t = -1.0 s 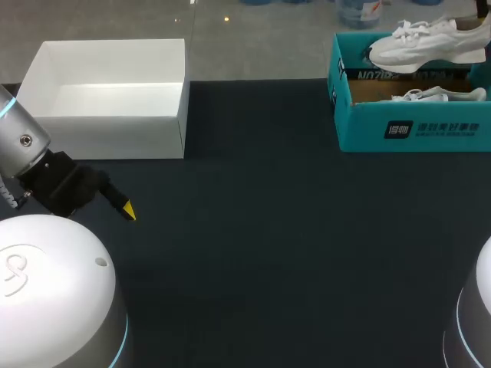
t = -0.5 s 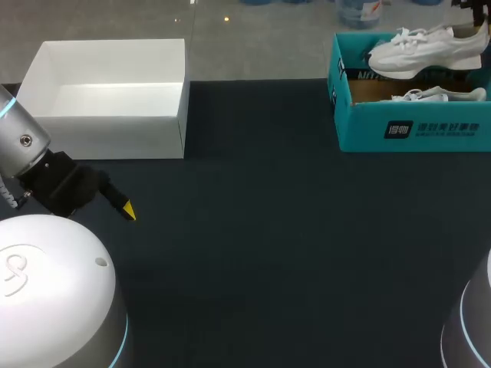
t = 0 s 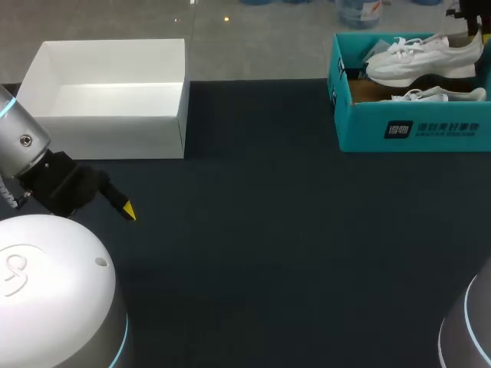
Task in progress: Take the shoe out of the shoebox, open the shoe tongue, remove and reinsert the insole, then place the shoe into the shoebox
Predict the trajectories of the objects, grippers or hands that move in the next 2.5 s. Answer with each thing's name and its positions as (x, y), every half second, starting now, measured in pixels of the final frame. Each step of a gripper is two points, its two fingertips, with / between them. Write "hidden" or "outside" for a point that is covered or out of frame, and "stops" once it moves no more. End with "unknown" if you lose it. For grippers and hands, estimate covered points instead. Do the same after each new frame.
white sneaker: (424, 60) (416, 72) (413, 78) stops
robot's right gripper: (480, 43)/(484, 43) (472, 58)/(475, 58) (466, 79)/(469, 78) (458, 75)/(476, 74) (451, 45)/(481, 43) (440, 37)/(476, 37)

